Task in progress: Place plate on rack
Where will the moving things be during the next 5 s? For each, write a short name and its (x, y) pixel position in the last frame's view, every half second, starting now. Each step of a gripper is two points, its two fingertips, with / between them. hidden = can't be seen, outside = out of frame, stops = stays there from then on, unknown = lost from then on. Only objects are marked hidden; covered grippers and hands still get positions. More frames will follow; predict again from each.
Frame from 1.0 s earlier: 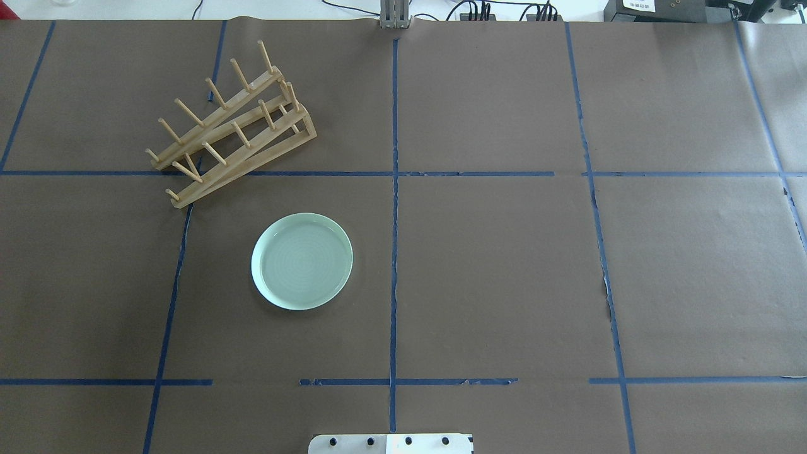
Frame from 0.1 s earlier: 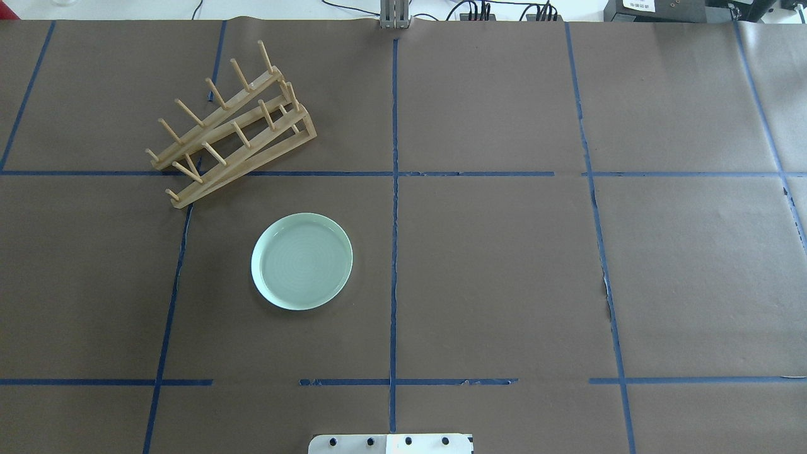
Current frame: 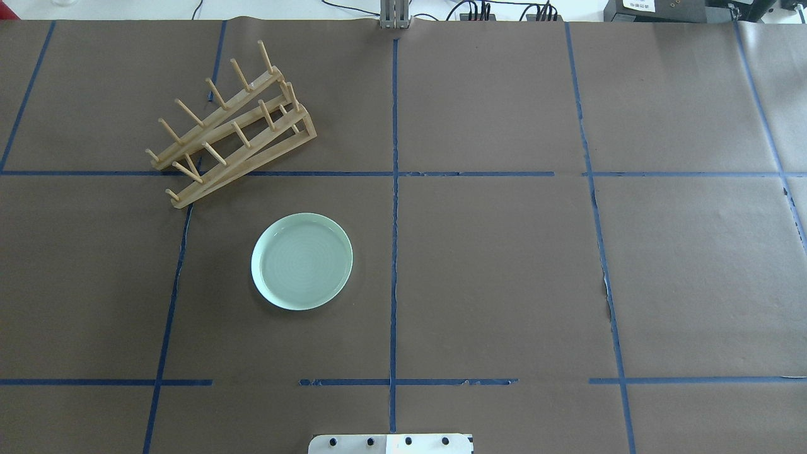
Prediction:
pale green plate: (301, 261) (301, 261) (301, 261) (301, 261) (301, 261) (301, 261) (301, 251) (302, 188) (303, 125) (301, 63) (267, 15)
robot's left gripper: outside (25, 90)/(82, 78) (220, 121)/(271, 99) (302, 186)/(349, 167) (322, 237)/(364, 221) (324, 251)/(360, 238) (337, 250)/(353, 244) (355, 243)/(356, 243) (366, 164)/(367, 163) outside outside

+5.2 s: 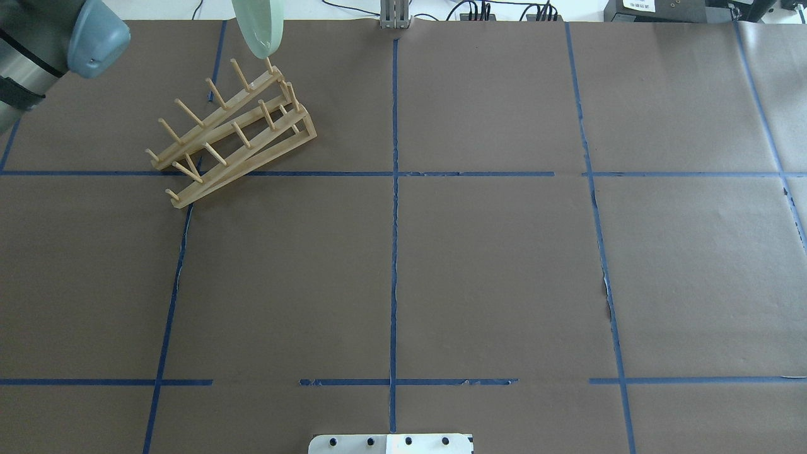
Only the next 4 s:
pale green plate: (257, 0) (253, 2) (253, 15) (253, 35) (258, 48) (262, 60) (266, 71) stops
robot's left gripper: outside outside outside outside (247, 21)/(248, 20) (240, 42)/(249, 15) (218, 67)/(244, 31) (145, 66)/(191, 49) outside/(29, 69)

